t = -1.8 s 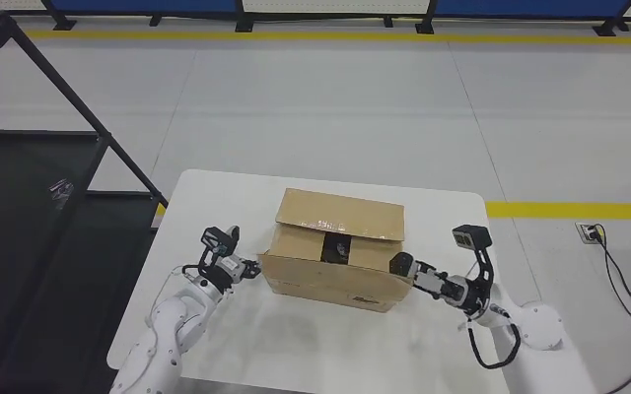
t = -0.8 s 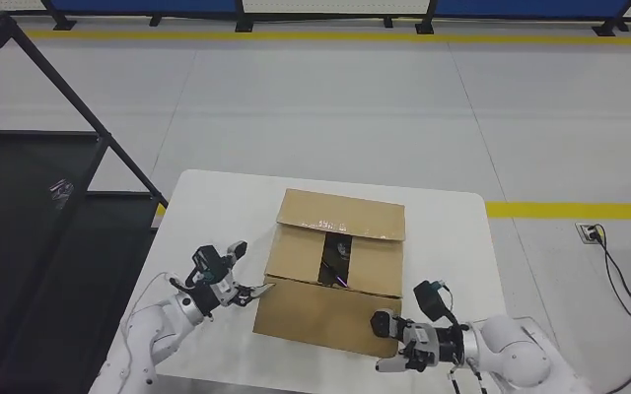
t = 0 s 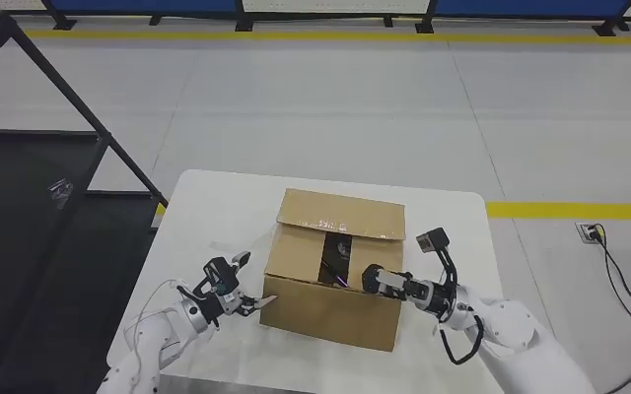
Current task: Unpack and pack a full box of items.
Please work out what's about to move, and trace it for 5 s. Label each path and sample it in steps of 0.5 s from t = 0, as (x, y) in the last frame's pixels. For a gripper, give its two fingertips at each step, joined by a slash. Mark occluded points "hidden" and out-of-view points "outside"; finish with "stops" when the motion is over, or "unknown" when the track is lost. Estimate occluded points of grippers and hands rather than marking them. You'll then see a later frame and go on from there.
robot's left gripper: (244, 249)/(277, 297) (244, 246)/(278, 294) (244, 244)/(279, 291) (239, 243)/(274, 288) (225, 235)/(264, 276) (194, 223)/(239, 248) (198, 225)/(243, 251) (208, 225)/(252, 255) (217, 232)/(258, 271) (208, 230)/(249, 261) (192, 228)/(234, 249)
robot's right gripper: (380, 275)/(364, 275) (377, 214)/(375, 241) (372, 159)/(382, 185) (360, 155)/(380, 183) (342, 157)/(350, 183) (318, 216)/(336, 232) (311, 215)/(328, 237) (308, 194)/(312, 223) (267, 194)/(280, 215) (231, 210)/(257, 220) (230, 212)/(253, 220)

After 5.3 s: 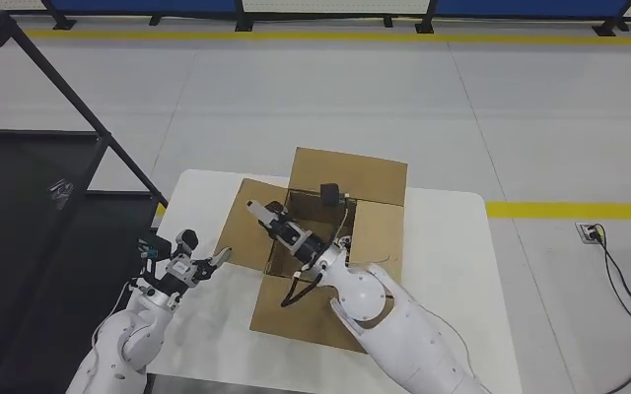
robot's left gripper: (187, 231)/(230, 249) (192, 234)/(235, 252) (186, 226)/(233, 245) (199, 195)/(255, 228) (288, 192)/(330, 231) (313, 197)/(352, 231) (340, 238)/(375, 258) (355, 251)/(384, 260) (377, 233)/(401, 253) (414, 234)/(445, 259) (423, 252)/(460, 273)
robot's right gripper: (251, 205)/(267, 209) (339, 233)/(333, 213) (373, 229)/(362, 219) (439, 243)/(406, 224) (519, 264)/(471, 247) (521, 259)/(476, 249) (527, 250)/(481, 244) (542, 256)/(493, 249) (545, 252)/(495, 246) (628, 275)/(557, 260) outside/(569, 269)

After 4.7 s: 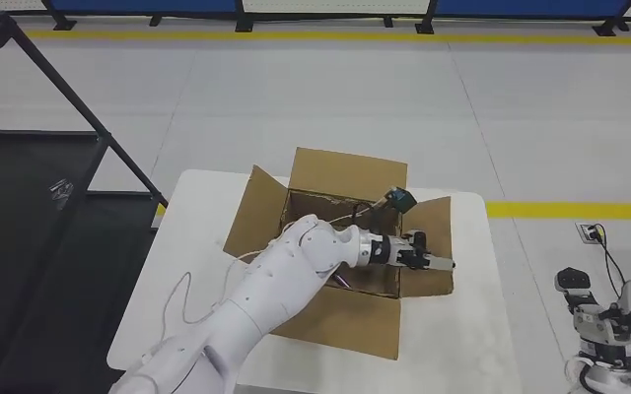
small spray can: hidden hidden (367, 258) (367, 258) (367, 258) hidden hidden hidden (369, 251) (416, 215) (488, 210)
robot's left gripper: (421, 242)/(455, 266) (421, 257)/(460, 276) (421, 232)/(456, 251) (364, 174)/(384, 188) (297, 209)/(306, 242) (246, 217)/(246, 255) (223, 237)/(218, 268) stops
robot's right gripper: outside/(569, 269) outside/(568, 267) (623, 283)/(558, 261) (453, 273)/(446, 240) (376, 263)/(400, 235) (322, 283)/(363, 239) (327, 263)/(367, 224) (347, 273)/(382, 242) (354, 254)/(364, 246) (394, 200)/(411, 192) (494, 204)/(511, 205)

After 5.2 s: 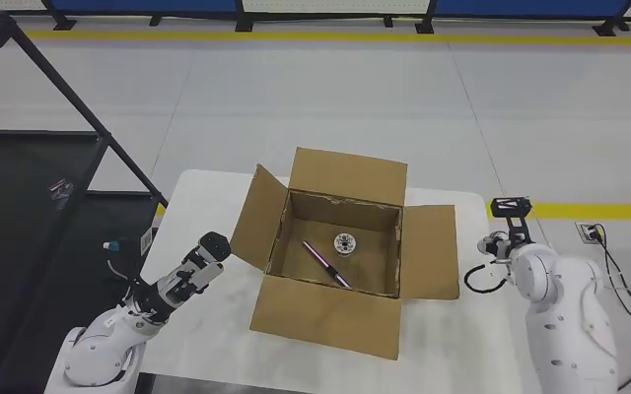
small spray can: (494, 243) (478, 260) hidden (476, 260) stops
round metal part: (344, 244) (344, 244) (344, 244) hidden (342, 243) (333, 238) (387, 212) (514, 269) (485, 294) stops
robot's left gripper: (223, 236)/(218, 268) (223, 236)/(218, 268) (223, 236)/(218, 268) (202, 239)/(197, 269) (202, 239)/(197, 269) (202, 239)/(197, 269) (202, 239)/(197, 269) (202, 239)/(197, 269) (202, 239)/(197, 269) (202, 239)/(197, 269) (191, 245)/(186, 274)
robot's right gripper: (489, 239)/(504, 239) (474, 256)/(500, 256) (445, 194)/(512, 188) (301, 271)/(346, 235) (321, 247)/(366, 230) (321, 239)/(339, 233) (376, 208)/(402, 199) (503, 263)/(530, 265) (471, 291)/(492, 292) (462, 275)/(518, 276) (321, 277)/(376, 233)

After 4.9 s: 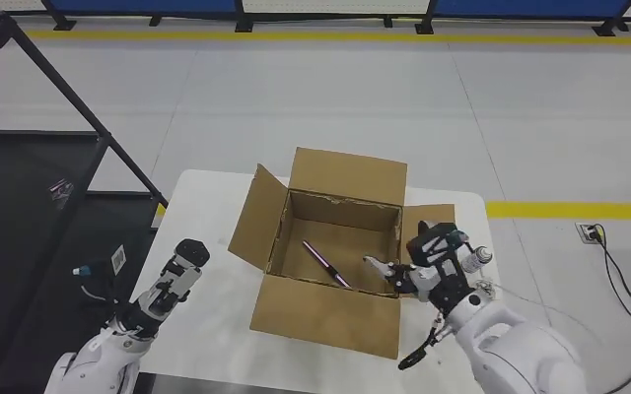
shiny metal rod: (326, 264) hidden hidden (326, 264) (326, 264) (327, 263) (328, 263) (326, 252) (333, 219) (363, 240) (398, 275)
robot's left gripper: (198, 242)/(195, 272) (165, 260)/(155, 291) (161, 259)/(149, 288) stops
robot's right gripper: (363, 263)/(423, 225) (273, 261)/(319, 226) (282, 249)/(327, 220) (297, 262)/(337, 230) (313, 280)/(344, 249) (323, 276)/(337, 264) (331, 269)/(332, 269) (321, 249)/(322, 248) (325, 234)/(326, 234) (436, 214)/(438, 214) (478, 279)/(480, 279)

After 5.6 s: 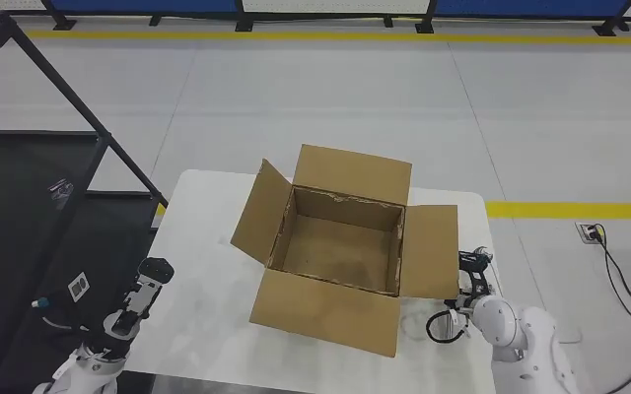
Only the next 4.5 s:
cardboard box: (338, 249) (338, 249) (338, 249) (338, 249) (324, 242) stops
robot's right gripper: (448, 296)/(449, 296) (436, 295)/(455, 298) (468, 263)/(509, 279) (420, 248)/(457, 252) (399, 235)/(439, 236) (422, 279)/(472, 269) (409, 303)/(461, 300) (421, 297)/(453, 297) (427, 298)/(453, 299) (441, 297)/(443, 297)

